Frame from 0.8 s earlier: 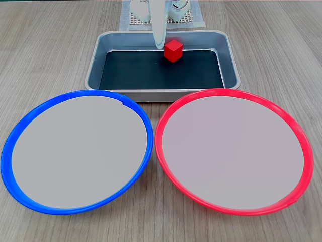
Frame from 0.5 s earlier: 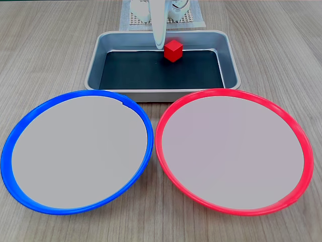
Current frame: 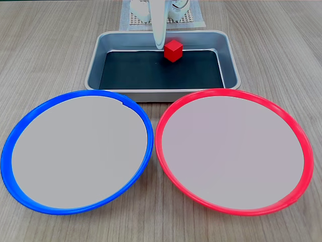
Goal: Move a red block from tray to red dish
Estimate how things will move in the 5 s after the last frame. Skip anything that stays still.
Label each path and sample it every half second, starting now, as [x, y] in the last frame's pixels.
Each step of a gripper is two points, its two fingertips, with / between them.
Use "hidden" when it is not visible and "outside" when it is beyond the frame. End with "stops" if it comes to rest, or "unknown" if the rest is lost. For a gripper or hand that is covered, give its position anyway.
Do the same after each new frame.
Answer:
red block: [173, 51] [173, 51] [173, 51] [173, 51] [173, 51] [174, 50] [175, 46] [176, 43] [201, 82] [242, 150] [234, 154]
white robot gripper: [159, 49]/[160, 47] [157, 49]/[158, 47] outside outside [174, 42]/[184, 34] [170, 48]/[186, 36] [170, 49]/[187, 38] [170, 49]/[187, 40] [190, 87]/[215, 81] [223, 150]/[261, 146] outside

